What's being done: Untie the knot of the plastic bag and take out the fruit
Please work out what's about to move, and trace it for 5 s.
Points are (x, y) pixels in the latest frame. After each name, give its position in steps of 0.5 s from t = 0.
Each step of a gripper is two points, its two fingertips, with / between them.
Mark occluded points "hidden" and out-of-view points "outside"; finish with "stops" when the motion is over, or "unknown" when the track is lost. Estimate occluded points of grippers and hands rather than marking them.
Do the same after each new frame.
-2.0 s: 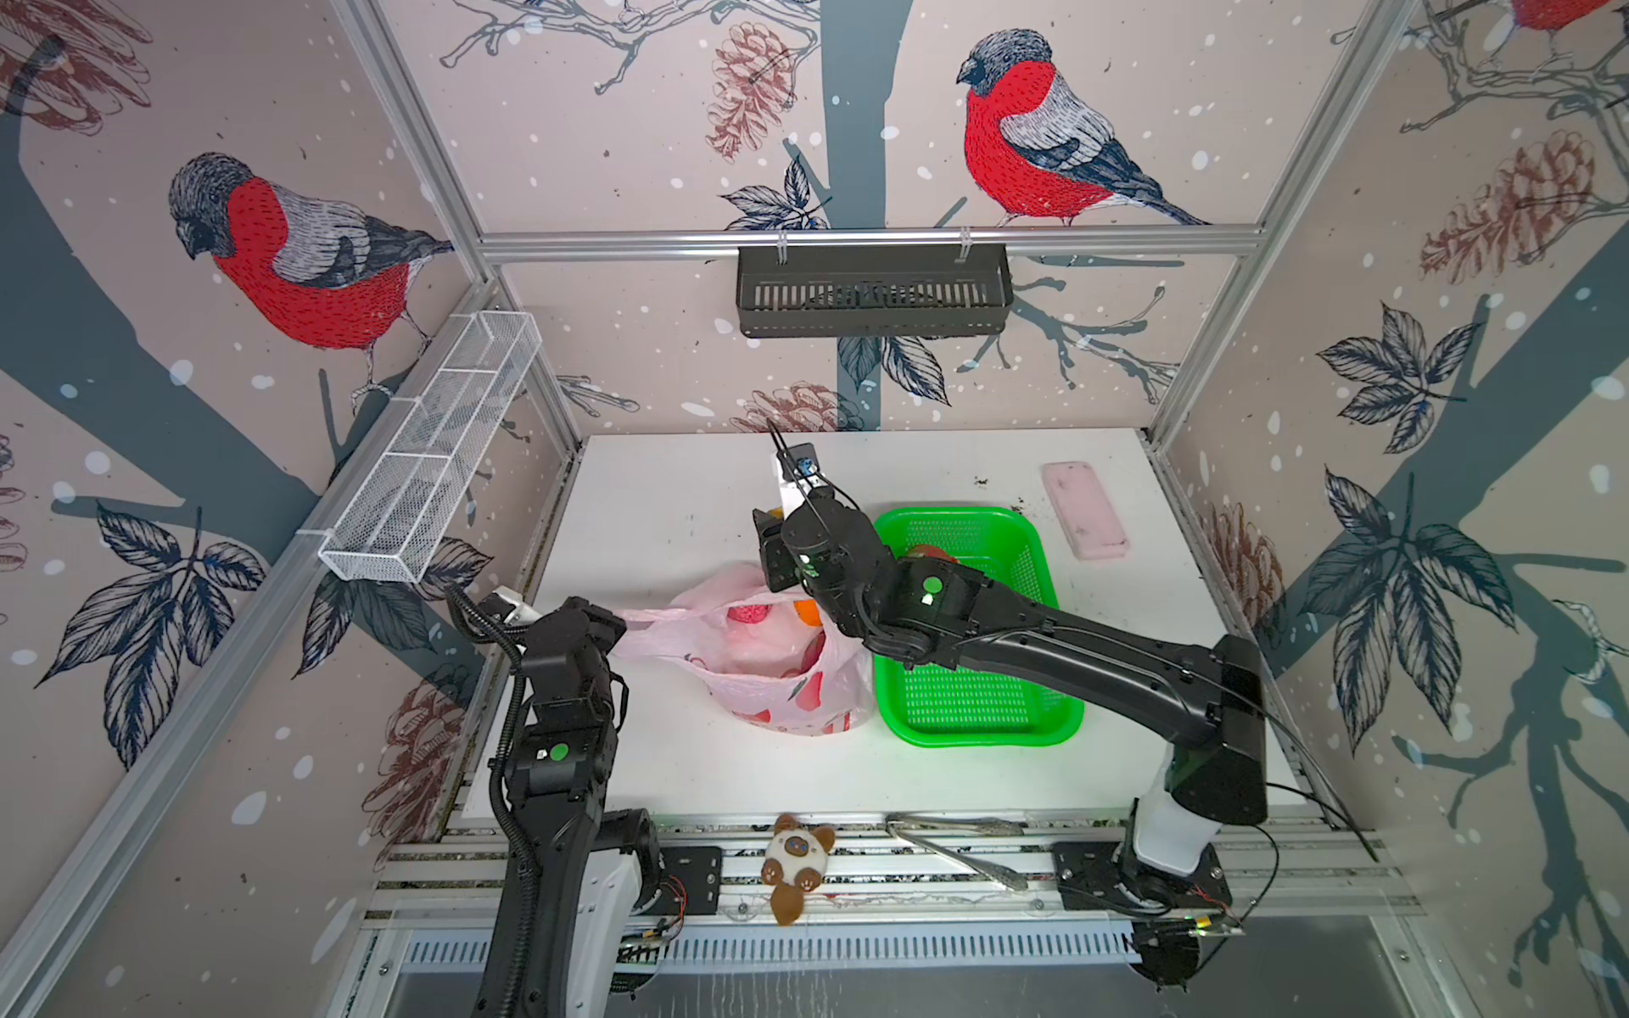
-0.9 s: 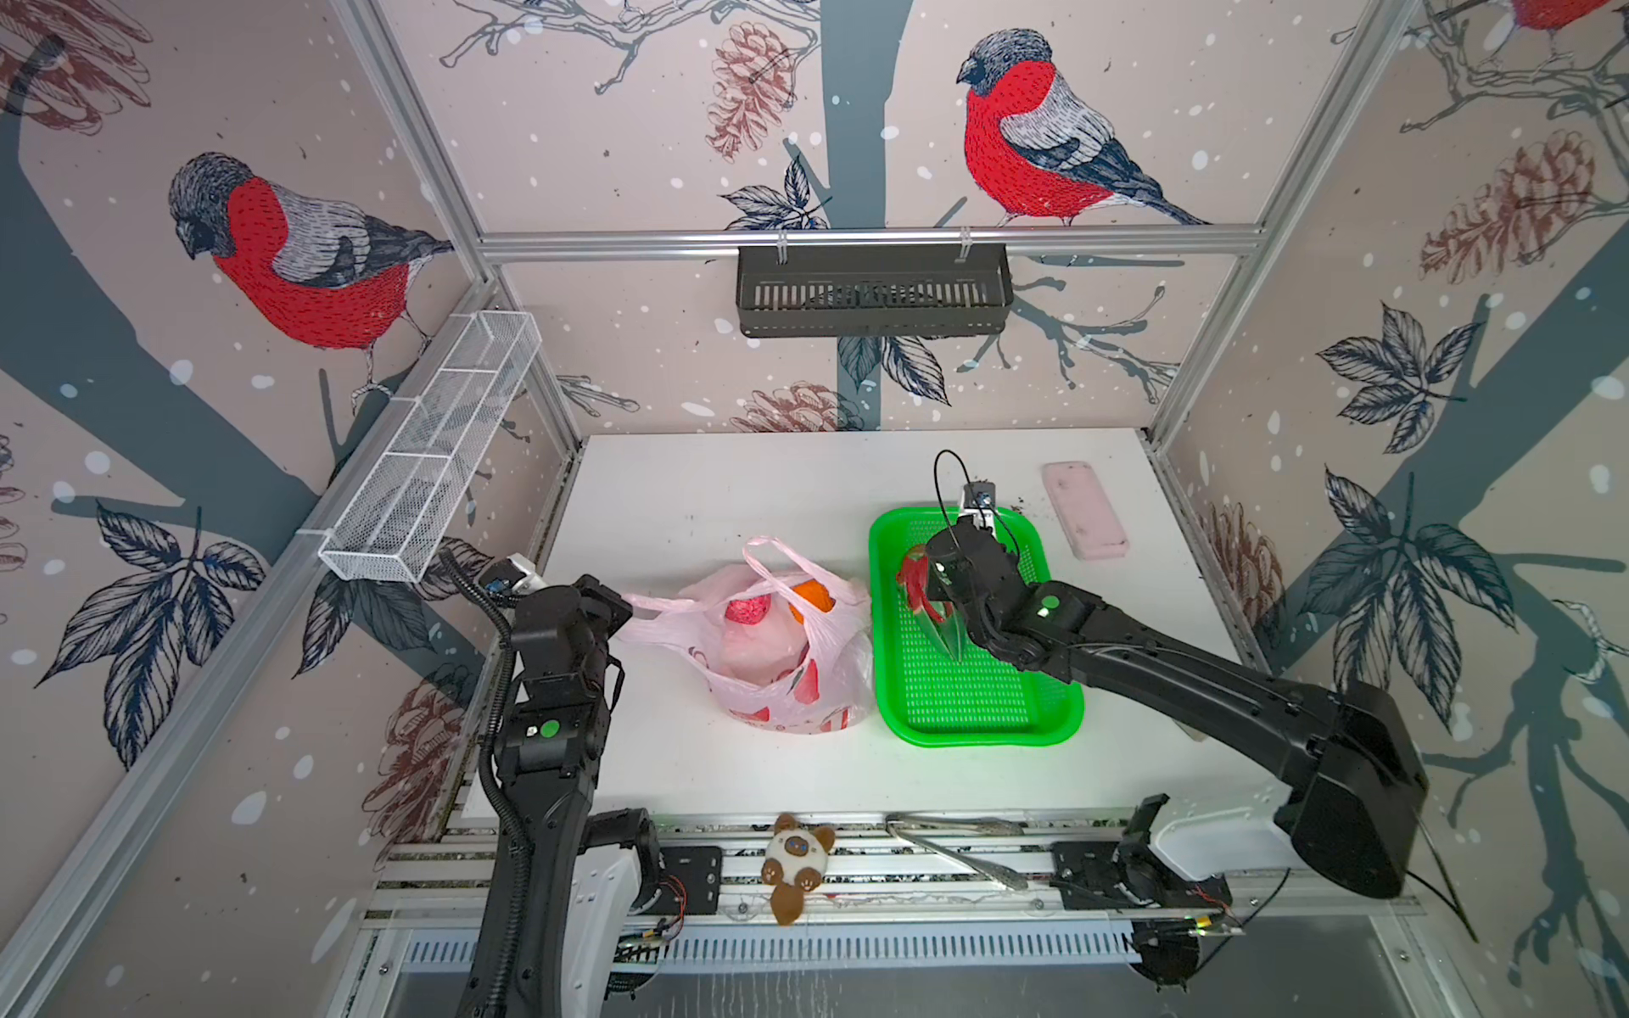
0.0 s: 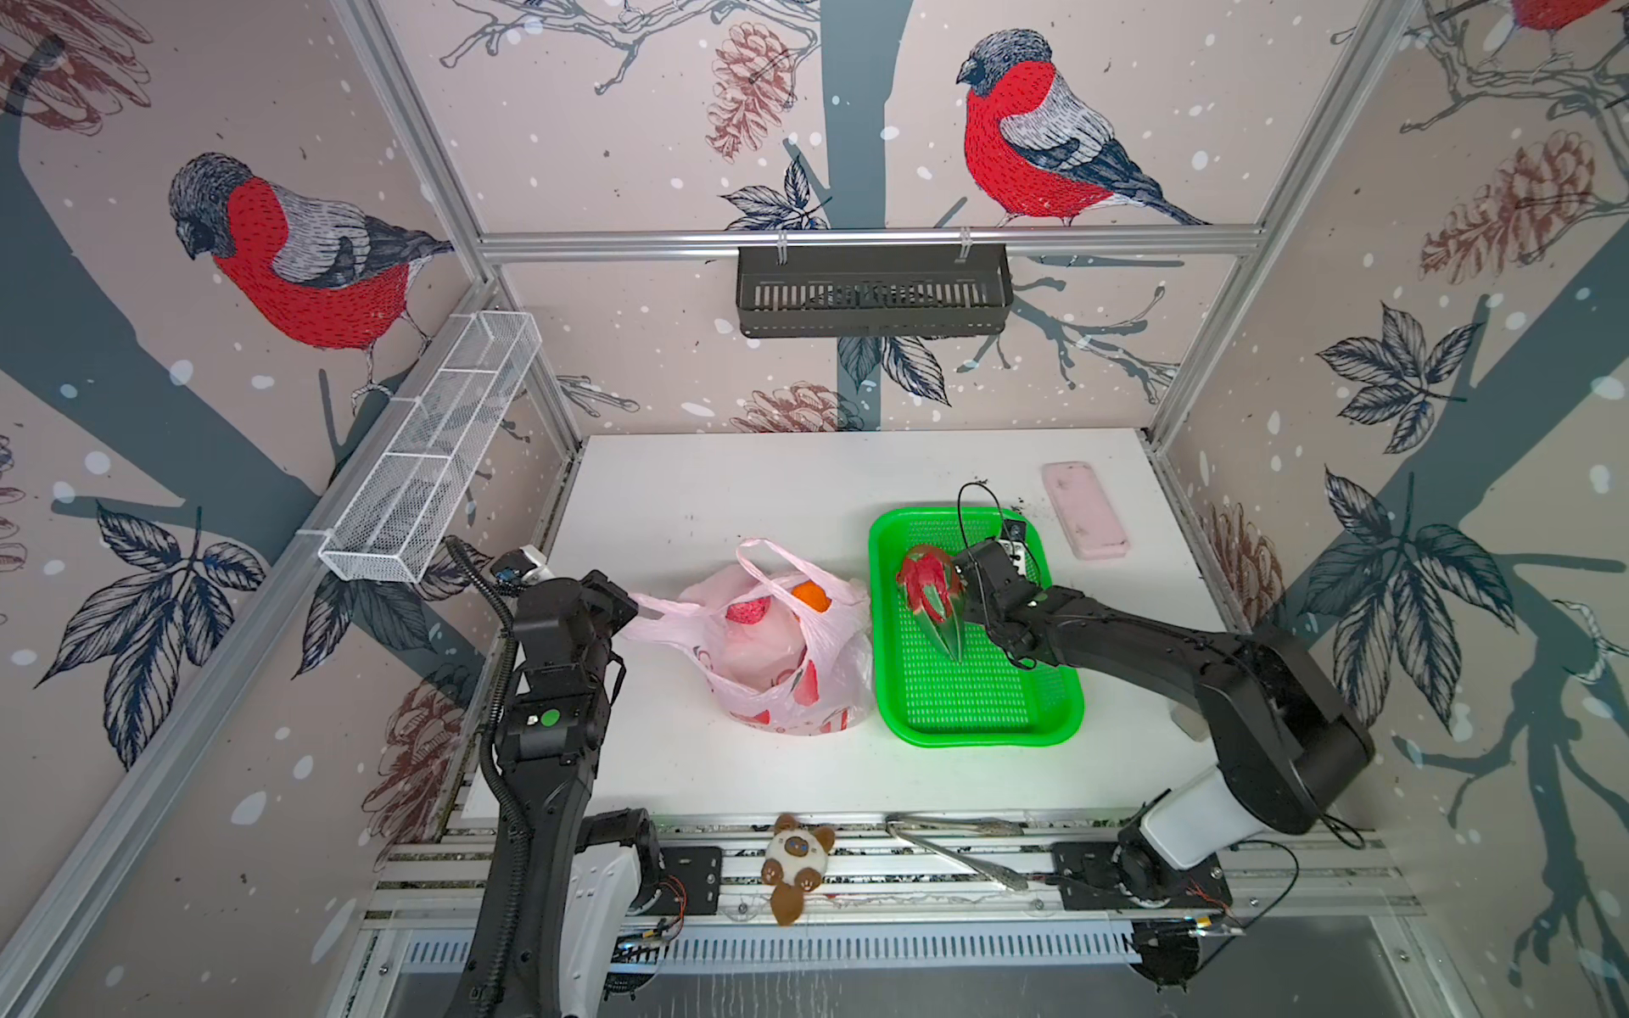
robot's left gripper: (595, 576)/(596, 575) (593, 573)/(594, 572) (593, 571)/(593, 571) (596, 561)/(597, 560) (605, 566)/(605, 566) (604, 598)/(605, 598) (620, 625)/(620, 624) (646, 652)/(646, 652) (658, 669)/(659, 668) (655, 683)/(656, 683) (640, 692)/(641, 691)
robot's right gripper: (982, 587)/(1012, 592) (971, 587)/(1010, 593) (963, 571)/(1014, 578) (879, 558)/(922, 552) (716, 599)/(744, 580) (745, 690)/(763, 678) (742, 642)/(784, 632) (729, 626)/(786, 622) (726, 618)/(782, 621) (731, 619)/(773, 622) (747, 630)/(778, 629)

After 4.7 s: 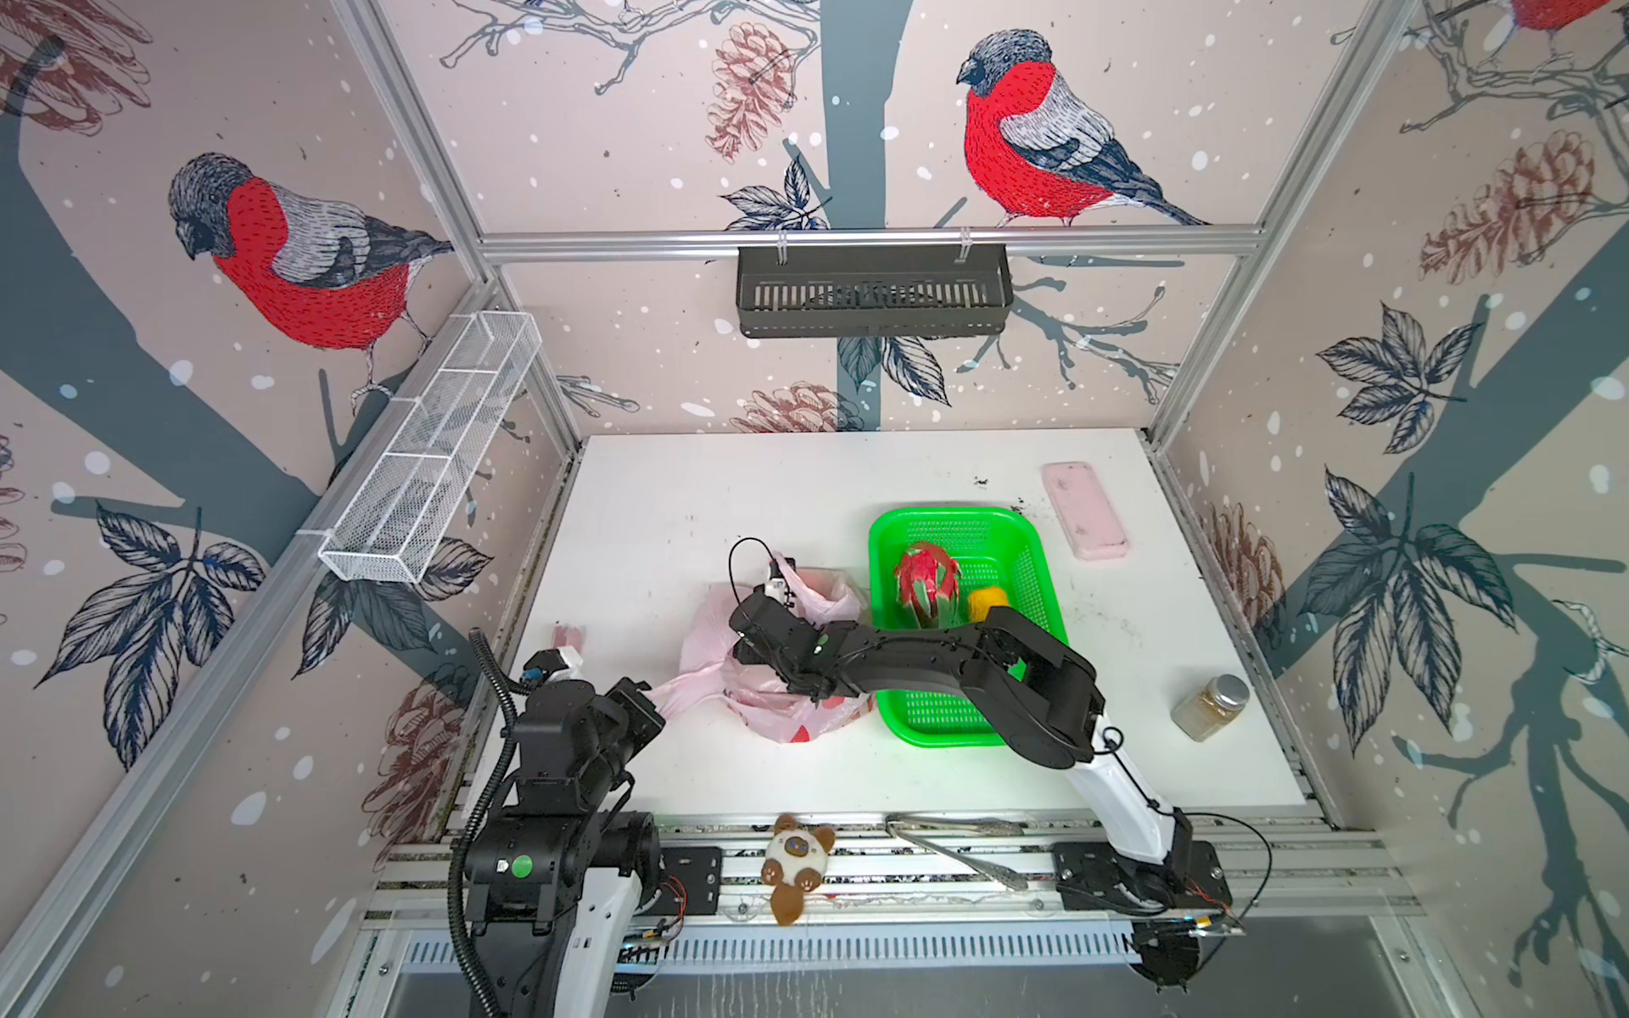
red apple: hidden hidden hidden (746, 630) (743, 635) (747, 639) (757, 674) (772, 668) (792, 653) (868, 608) hidden
orange: hidden hidden hidden (804, 599) (802, 600) (799, 606) hidden hidden (769, 641) stops
robot's left gripper: (646, 686)/(646, 685) (639, 693)/(639, 693) (640, 692)/(641, 691) (637, 660)/(638, 659) (631, 656)/(631, 655) (626, 652)/(626, 651) (621, 648)/(622, 647) (621, 645)/(622, 644) (621, 642)/(622, 642) (622, 636)/(622, 635) (620, 624)/(621, 623)
robot's right gripper: (737, 625)/(772, 625) (748, 629)/(781, 627) (741, 625)/(775, 621) (723, 643)/(760, 631) (727, 656)/(765, 638) (730, 658)/(768, 635) (744, 701)/(778, 675) (745, 719)/(778, 693) (770, 679)/(805, 656) (858, 619)/(896, 604) (962, 569)/(1001, 571)

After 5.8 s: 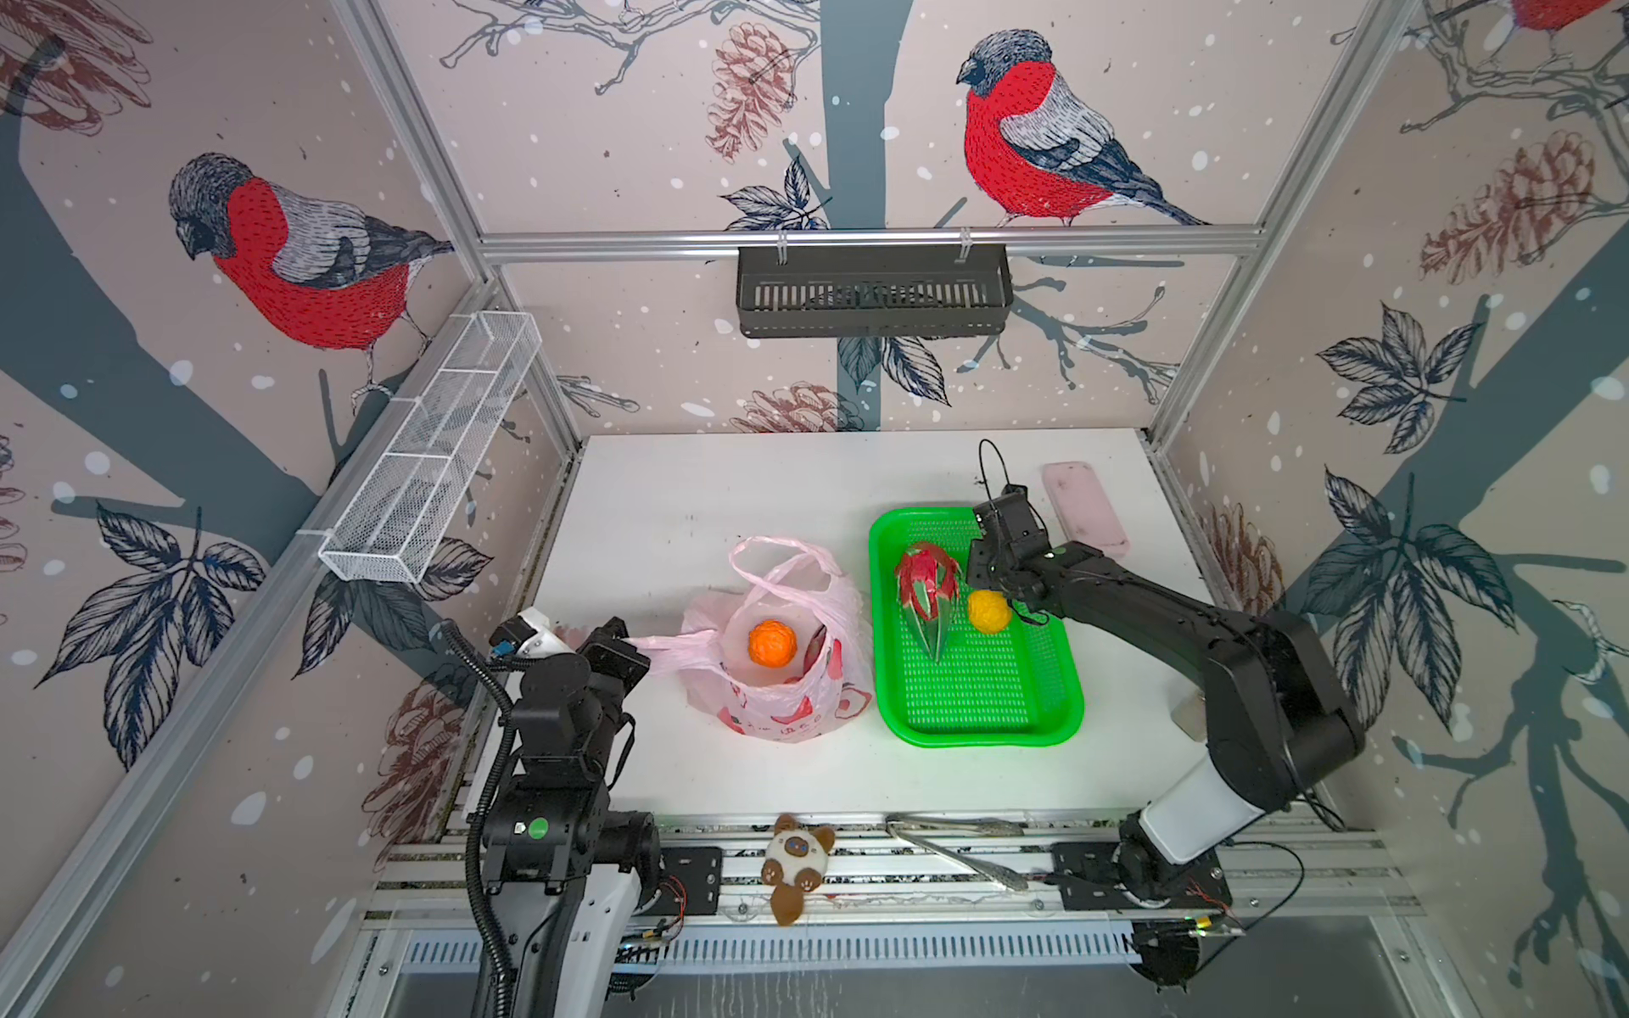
robot's left gripper: (618, 620)/(618, 620) (613, 620)/(613, 619) (613, 620)/(613, 620) (611, 619)/(611, 619) (618, 620)/(618, 620) (623, 628)/(623, 627) (630, 649)/(631, 648) (640, 678)/(640, 678) (639, 702)/(639, 701) stops
robot's right gripper: (976, 560)/(1010, 565) (969, 567)/(1002, 572) (960, 561)/(1008, 568) (946, 541)/(1000, 546) (850, 643)/(900, 629) (767, 652)/(808, 638) (791, 679)/(822, 671) (767, 642)/(803, 635) (768, 628)/(812, 615) (744, 627)/(790, 610) (742, 632)/(790, 615)

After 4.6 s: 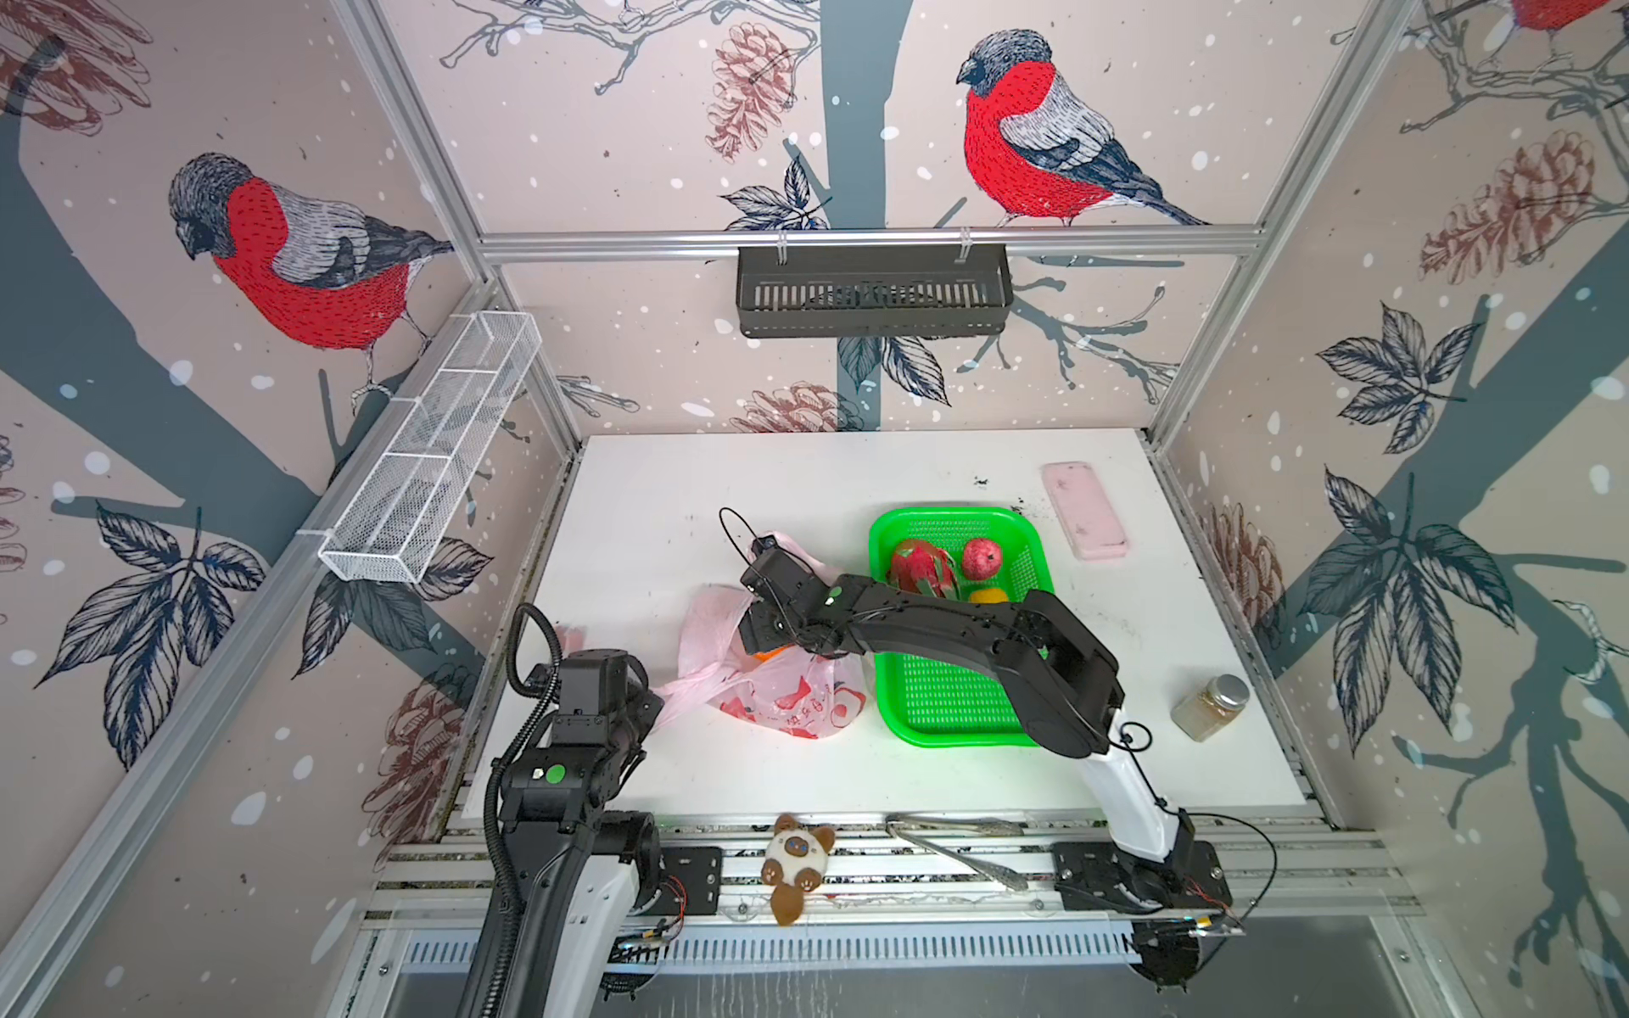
pink plastic bag: (771, 654) (771, 654) (771, 653) (771, 648) (769, 646) (768, 642) (766, 639) (761, 634) (758, 629) (755, 618) (754, 610)
orange: (766, 644) hidden hidden hidden hidden hidden hidden (741, 593) (723, 603) (727, 604) (750, 616)
robot's left gripper: (635, 705)/(635, 705) (636, 696)/(637, 695) (642, 688)/(642, 687) (639, 684)/(639, 683) (631, 678)/(632, 677) (627, 675)/(628, 674) (626, 662)/(627, 661) (625, 652)/(626, 651) (617, 632)/(618, 632) (612, 622)/(612, 621) (602, 612)/(603, 611)
robot's right gripper: (740, 626)/(789, 608) (745, 636)/(790, 619) (752, 630)/(784, 620) (751, 620)/(781, 609) (758, 621)/(790, 609) (758, 613)/(791, 601) (750, 609)/(783, 595) (715, 590)/(749, 577) (698, 607)/(730, 592) (693, 607)/(724, 589) (727, 634)/(753, 613)

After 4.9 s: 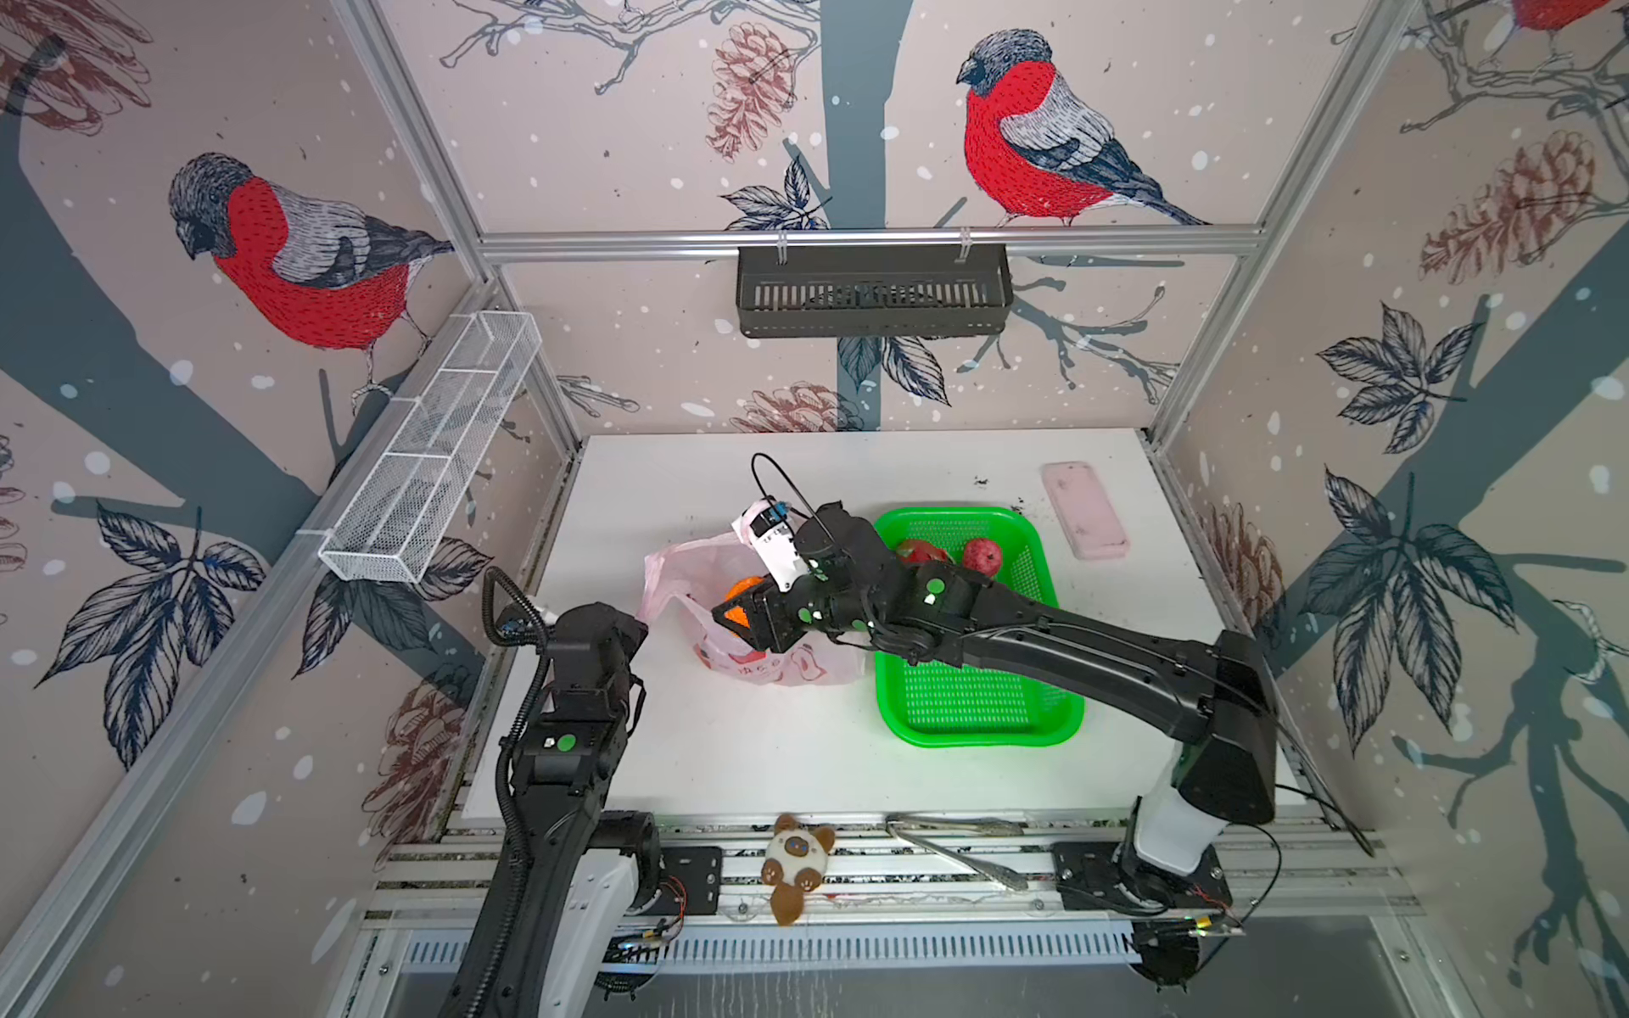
orange: (743, 606) (776, 659) (815, 649) (848, 659) hidden hidden hidden hidden hidden hidden hidden
robot's right gripper: (715, 617)/(744, 597) (754, 671)/(780, 650) (789, 653)/(818, 636) (835, 654)/(867, 644) (913, 623)/(948, 622) (912, 650)/(946, 649) (900, 653)/(933, 650) (890, 656)/(937, 650) (882, 652)/(942, 645) (874, 633)/(940, 624) (813, 607)/(879, 599)

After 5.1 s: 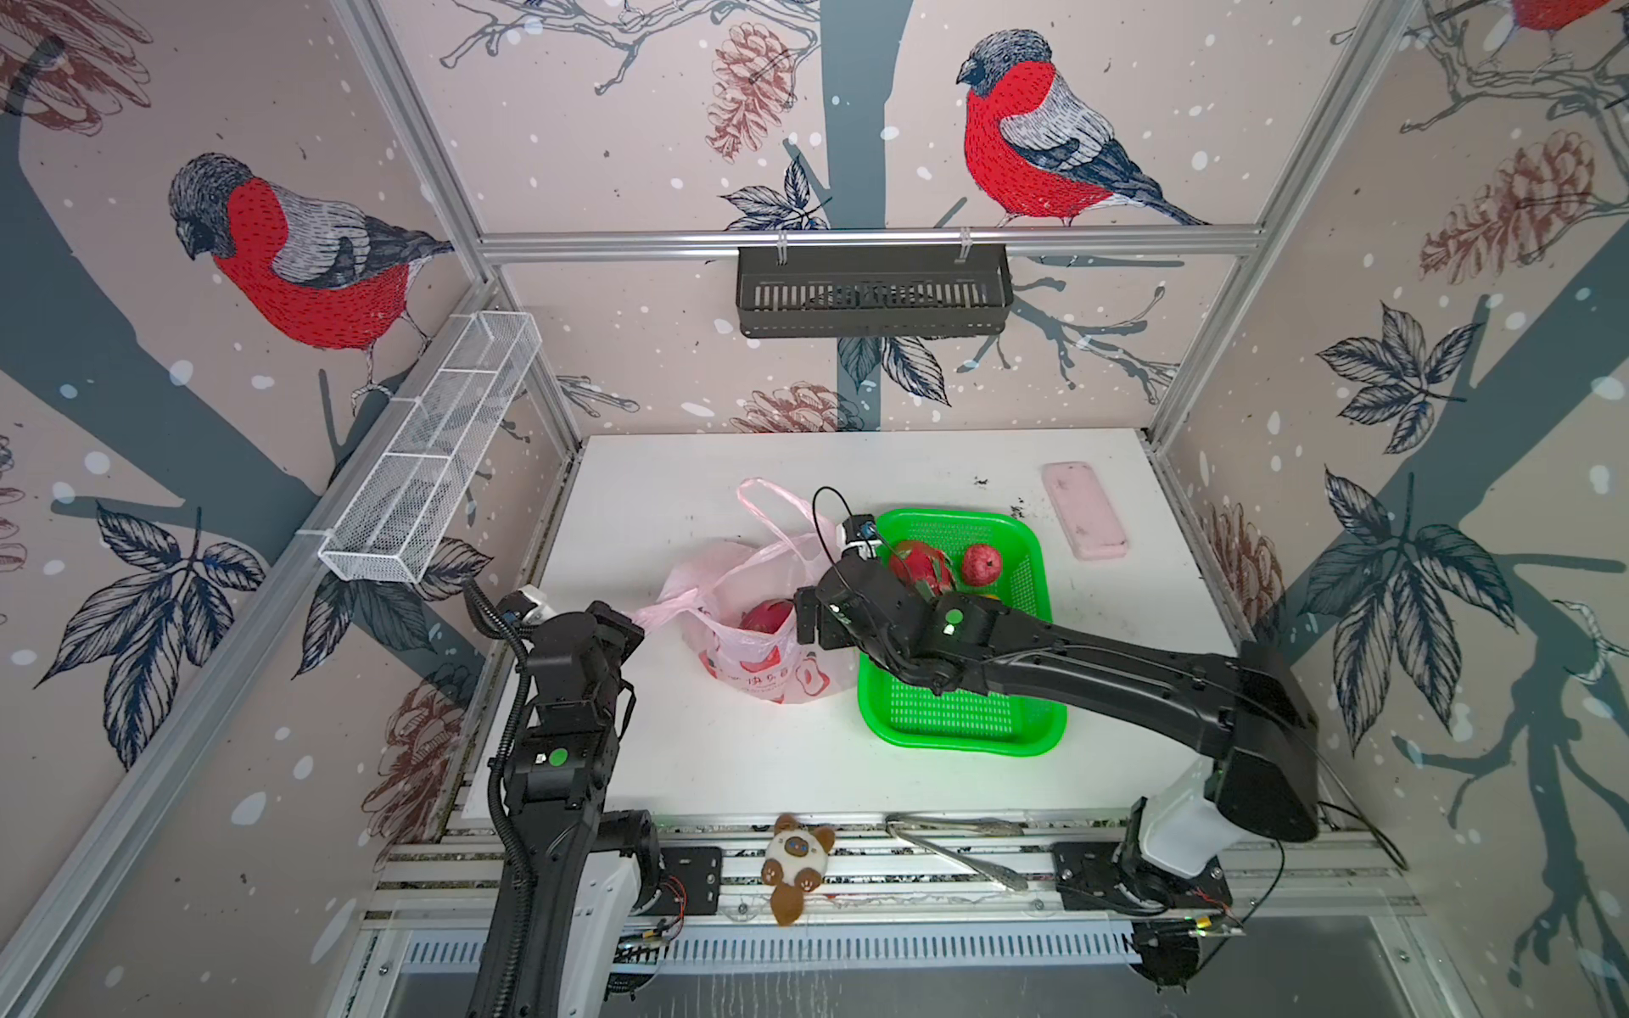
robot's left gripper: (602, 605)/(602, 605) (598, 615)/(599, 615) (630, 636)/(630, 635) (645, 651)/(646, 650) (655, 664)/(655, 664) (657, 678)/(658, 677) (661, 682)/(661, 681) (669, 686)/(669, 685) stops
robot's right gripper: (797, 597)/(863, 590) (789, 542)/(801, 541) (745, 503)/(760, 496) (747, 541)/(797, 520) (742, 603)/(757, 598) (788, 686)/(801, 681) (774, 654)/(796, 648) (749, 631)/(778, 625) (745, 626)/(796, 615) stops

